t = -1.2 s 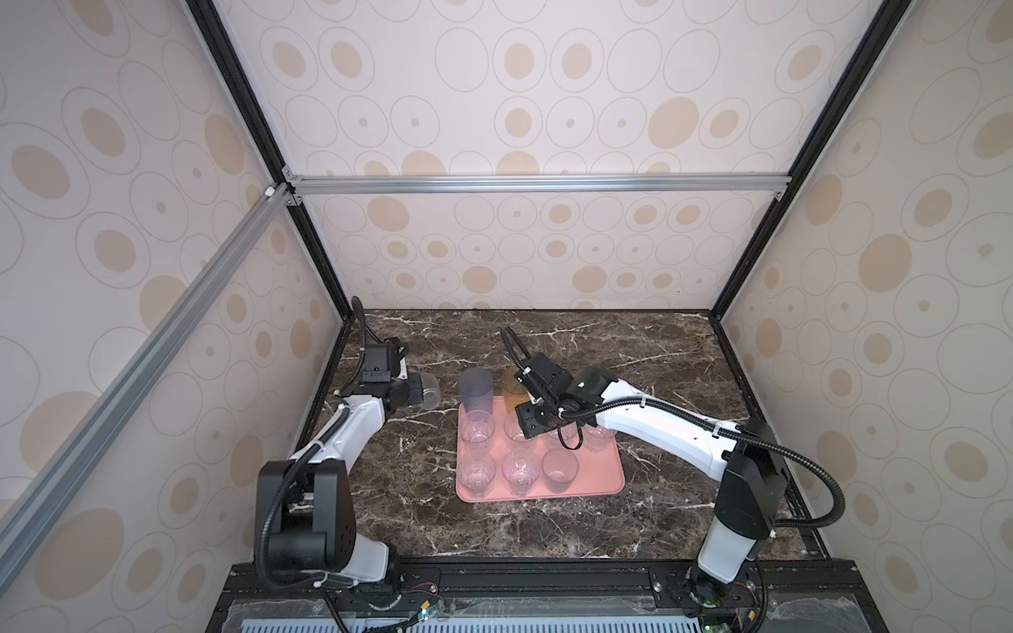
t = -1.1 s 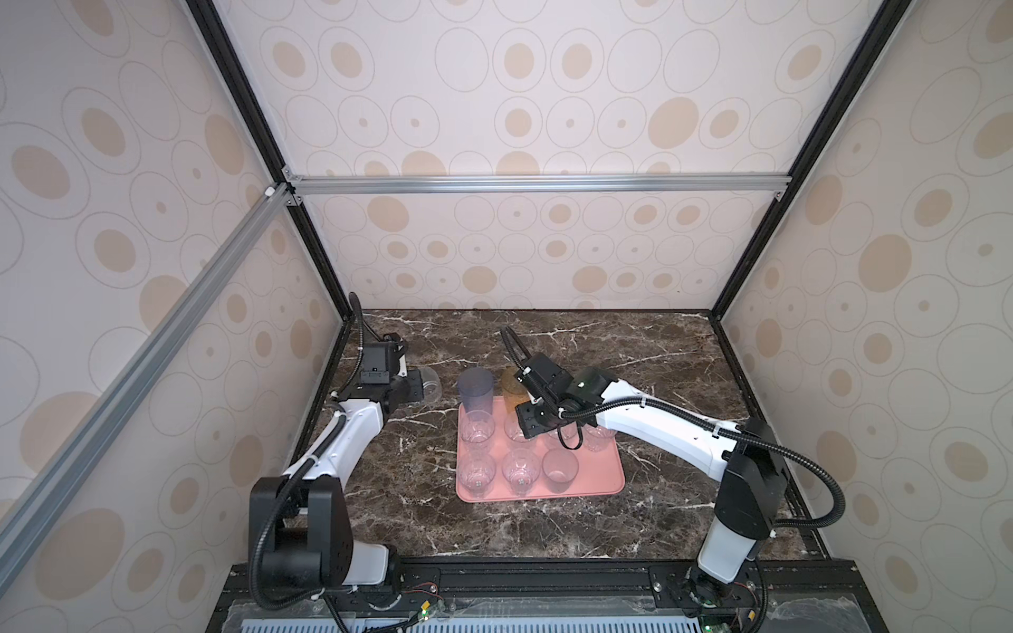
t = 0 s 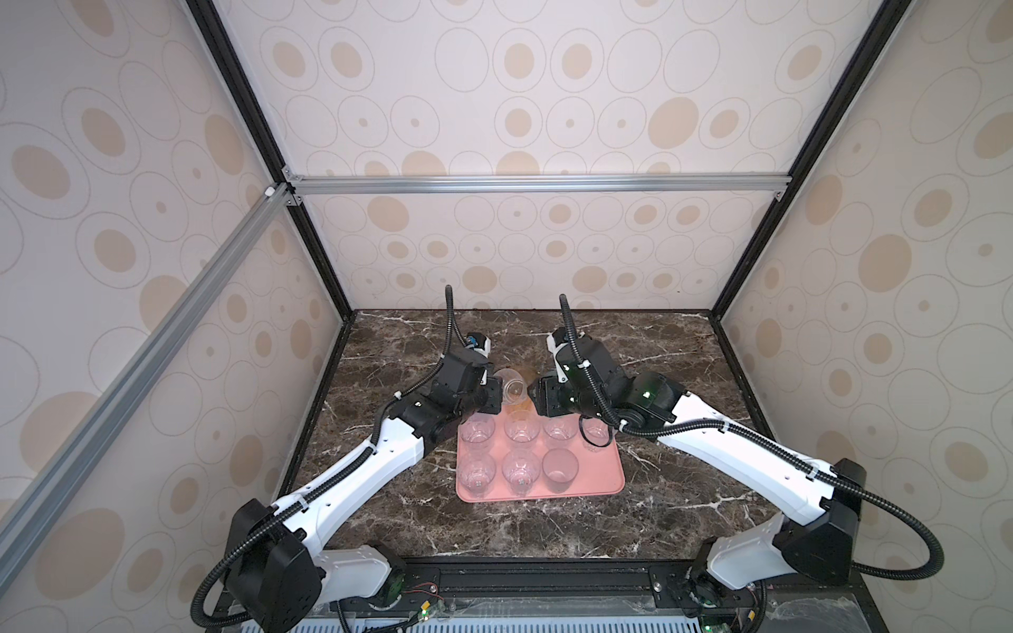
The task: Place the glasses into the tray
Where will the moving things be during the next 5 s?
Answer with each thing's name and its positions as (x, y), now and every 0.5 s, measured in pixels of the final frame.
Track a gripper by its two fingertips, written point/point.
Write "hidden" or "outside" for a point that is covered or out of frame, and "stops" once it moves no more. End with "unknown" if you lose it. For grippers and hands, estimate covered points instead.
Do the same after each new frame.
gray-green translucent glass: (508, 388) (523, 389) (535, 389) (539, 386) (545, 391) (554, 392) stops
small clear glass: (638, 467) (638, 467) (638, 467) (638, 467) (638, 467) (638, 467) (638, 467) (638, 467) (622, 469) (608, 471) (605, 472)
robot's left gripper: (494, 383)/(495, 383) (514, 387)/(515, 388) (526, 381)/(532, 381) (520, 371)/(541, 374) (521, 377)/(543, 381) (539, 382)/(561, 389) (528, 373)/(551, 380) (482, 384)/(512, 392) (479, 389)/(509, 399) (471, 391)/(502, 401) (469, 391)/(499, 400)
robot's right gripper: (530, 389)/(553, 386) (527, 388)/(548, 385) (546, 384)/(551, 383) (553, 387)/(555, 386) (555, 392)/(557, 392) (581, 403)/(583, 403) (597, 412)/(599, 412) (637, 435)/(639, 435) (626, 468)/(628, 468) (614, 474)/(617, 473) (610, 468)/(626, 466)

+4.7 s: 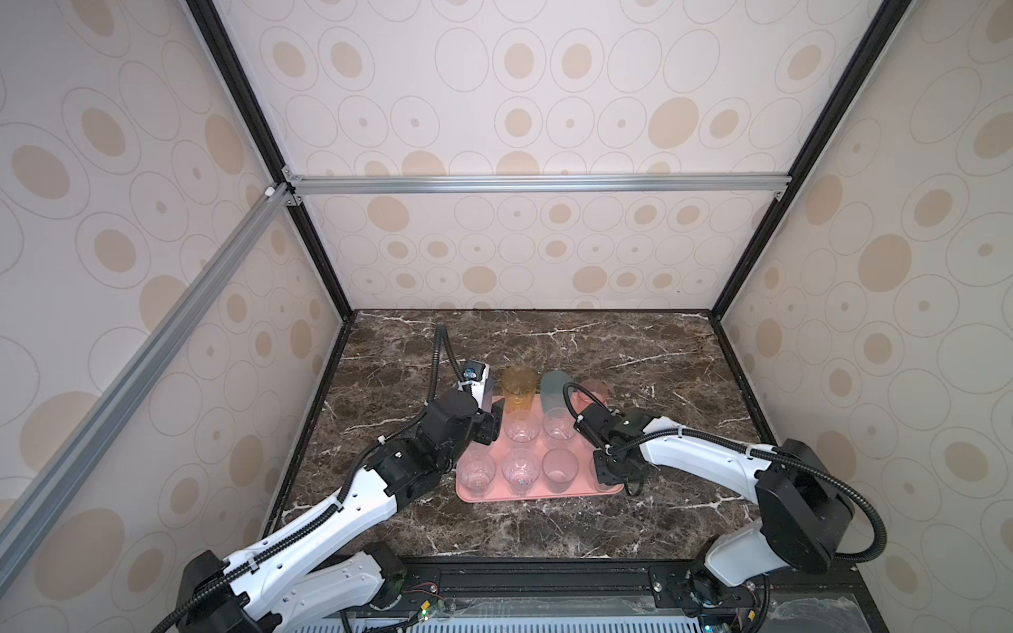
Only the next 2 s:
robot's left gripper: (471, 391)/(501, 401) (460, 387)/(491, 395) (353, 414)/(398, 399) (345, 434)/(387, 416) (367, 413)/(409, 405)
robot's right gripper: (613, 475)/(622, 474) (612, 450)/(630, 448) (679, 402)/(714, 414) (681, 401)/(713, 412) (664, 397)/(696, 403)

